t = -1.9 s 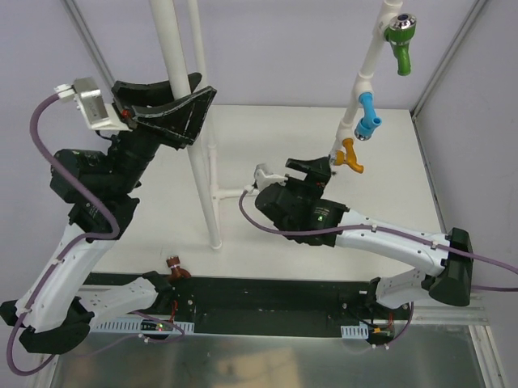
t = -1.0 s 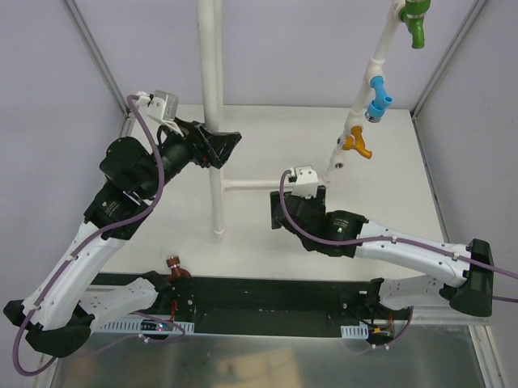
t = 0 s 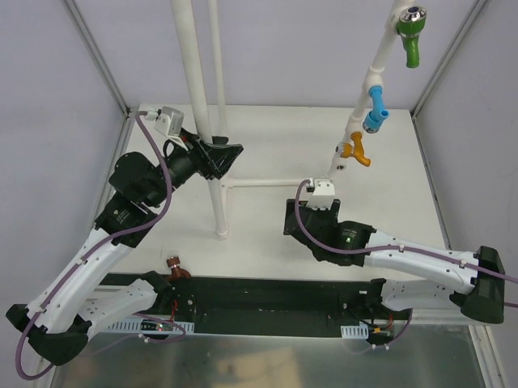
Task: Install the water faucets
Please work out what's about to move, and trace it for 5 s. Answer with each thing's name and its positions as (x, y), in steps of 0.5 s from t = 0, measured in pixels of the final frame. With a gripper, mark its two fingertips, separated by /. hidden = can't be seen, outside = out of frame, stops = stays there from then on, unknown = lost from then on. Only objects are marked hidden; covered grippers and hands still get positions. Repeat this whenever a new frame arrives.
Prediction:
brown faucet: (177, 271) (177, 271) (177, 271) (177, 271) (177, 271) (178, 271) (185, 267) (215, 251) (232, 248) (247, 246) (257, 247)
white pipe frame with coloured faucets: (278, 105) (290, 100) (290, 100) (290, 100) (290, 100) (290, 100) (290, 100) (290, 100) (290, 100) (294, 99) (299, 99)
robot's left gripper: (230, 139)/(243, 145) (258, 132)/(268, 139) (221, 161)/(244, 170) (160, 216)/(187, 210) (163, 257)/(183, 246) (166, 265)/(181, 255) (174, 260)/(184, 256) (209, 237)/(220, 233) (232, 233)/(242, 230) (242, 234)/(253, 231) (253, 236)/(264, 233)
robot's right gripper: (290, 216)/(317, 215) (300, 216)/(328, 218) (310, 213)/(338, 215) (308, 220)/(336, 222) (299, 229)/(326, 229) (298, 232)/(324, 232) (299, 231)/(325, 232) (299, 242)/(320, 239) (272, 255)/(289, 248) (257, 257)/(272, 249) (254, 252)/(268, 246)

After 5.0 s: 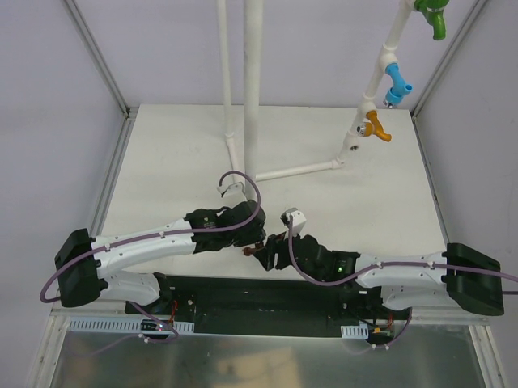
brown faucet: (257, 247) (258, 244) (272, 246) (285, 237) (284, 231) (283, 227) (284, 228) (286, 228) (288, 227) (290, 226) (290, 223)
robot's left gripper: (253, 236)/(264, 233) (253, 235)/(264, 233) (242, 235)/(263, 229) (253, 232)/(266, 227) (259, 225)/(266, 218) (261, 221)/(264, 218) (262, 220)/(265, 217) (267, 222)/(270, 219) stops
robot's right gripper: (254, 252)/(268, 246) (255, 248)/(259, 246) (267, 251)/(272, 249) (281, 241)/(284, 240) (278, 234)/(280, 233) (277, 229)/(279, 229) (276, 229)/(278, 229) (275, 236)/(278, 234) (271, 229)/(274, 227) (272, 227)/(275, 225) (274, 223)/(276, 221)

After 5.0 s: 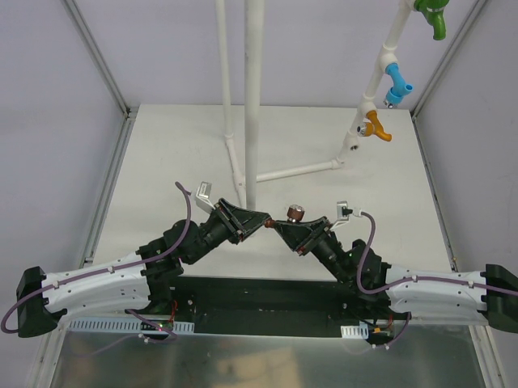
brown faucet: (290, 223) (288, 221) (312, 221) (339, 219) (348, 215) (344, 213) (344, 212) (347, 213) (351, 216) (352, 217) (336, 217)
white pipe frame with coloured faucets: (299, 99) (299, 99) (299, 99) (299, 99) (299, 99) (304, 102) (314, 108) (323, 113) (329, 118) (333, 121) (329, 120)
robot's left gripper: (267, 219)/(269, 216) (266, 217)/(268, 214) (259, 227)/(267, 223) (218, 225)/(227, 224) (227, 194)/(234, 191) (269, 197)/(273, 196) (288, 225)/(291, 224) (306, 239)/(309, 239) (324, 251)/(326, 251) (313, 273)/(315, 273) (300, 257)/(304, 258)
robot's right gripper: (274, 223)/(276, 222) (272, 221)/(275, 220) (297, 221)/(300, 220) (333, 218)/(339, 220) (336, 214)/(343, 217) (328, 214)/(335, 217) (331, 213)/(338, 215) (334, 214)/(341, 217) (342, 216)/(348, 220) (340, 220)/(346, 224) (322, 216)/(327, 219)

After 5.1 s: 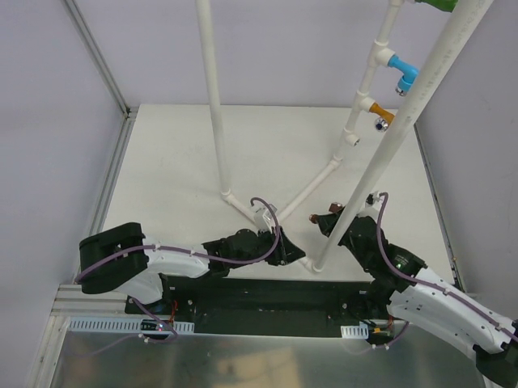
brown faucet: (332, 217) (318, 229) (307, 239) (325, 233) (360, 217) (373, 214) (375, 215) (374, 216) (374, 216) (371, 214) (352, 209)
white pipe frame with coloured faucets: (328, 120) (328, 125) (326, 131) (322, 135) (322, 135) (322, 135) (322, 135) (321, 135) (308, 137) (281, 143) (260, 149)
robot's left gripper: (299, 251)/(305, 252) (306, 244)/(313, 245) (285, 250)/(291, 251) (269, 232)/(279, 232) (302, 171)/(318, 178) (330, 157)/(348, 174) (348, 125)/(367, 143) (359, 132)/(376, 149) (361, 148)/(366, 154) (342, 159)/(346, 165) (337, 168)/(340, 174)
robot's right gripper: (318, 217)/(323, 220) (308, 222)/(313, 225) (289, 243)/(294, 244) (314, 226)/(320, 229) (344, 214)/(350, 218) (360, 210)/(364, 215) (361, 214)/(365, 219) (360, 215)/(365, 220) (361, 216)/(366, 221) (355, 212)/(360, 217) (337, 206)/(342, 207)

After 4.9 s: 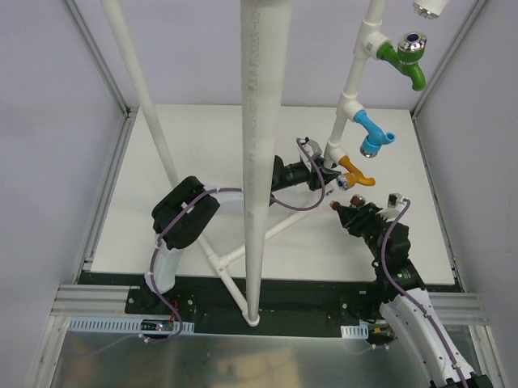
brown faucet: (352, 209) (349, 209) (347, 209) (345, 209) (344, 210) (344, 211) (337, 210) (328, 207) (319, 209) (315, 209) (313, 209)
white pipe frame with coloured faucets: (261, 149) (253, 151) (246, 152) (241, 154) (241, 154) (241, 154) (219, 155) (209, 156) (195, 158) (190, 159) (189, 160)
robot's left gripper: (338, 167)/(341, 173) (328, 173)/(331, 179) (305, 166)/(319, 188) (295, 122)/(315, 150) (328, 120)/(344, 147) (342, 125)/(347, 131) (329, 129)/(333, 136) (321, 128)/(326, 135) (313, 124)/(319, 131) stops
robot's right gripper: (338, 207)/(343, 209) (327, 207)/(333, 207) (330, 207)/(336, 207) (331, 208)/(337, 208) (332, 209)/(337, 209) (332, 210)/(338, 211) (322, 208)/(328, 207) (310, 206)/(317, 202) (310, 204)/(318, 200) (305, 207)/(312, 203) (303, 207)/(310, 203)

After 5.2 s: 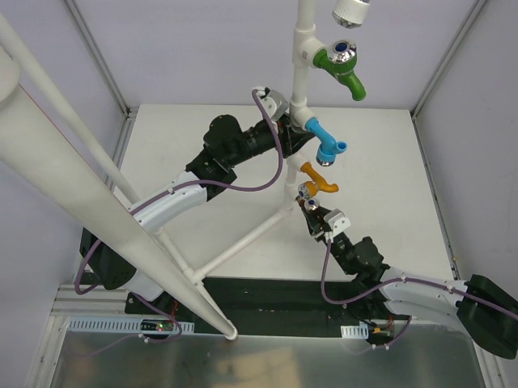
brown faucet: (312, 209) (312, 209) (312, 209) (310, 208) (309, 208) (306, 207) (303, 207) (300, 209) (296, 211) stops
white pipe frame with coloured faucets: (188, 160) (187, 160) (188, 160) (187, 160) (187, 160) (189, 159) (197, 156) (219, 157) (238, 158) (241, 158) (219, 160)
robot's left gripper: (313, 125)/(318, 132) (314, 125)/(319, 133) (313, 125)/(318, 132) (314, 126)/(319, 134) (313, 125)/(318, 132) (312, 125)/(317, 132) (312, 124)/(317, 131) (309, 133)/(314, 140) (309, 134)/(314, 141) (308, 134)/(313, 141) (304, 133)/(309, 140)
robot's right gripper: (303, 207)/(310, 202) (303, 207)/(310, 202) (301, 206)/(309, 201) (302, 206)/(309, 201) (301, 204)/(308, 199) (298, 203)/(304, 197) (296, 203)/(303, 197) (288, 208)/(294, 202) stops

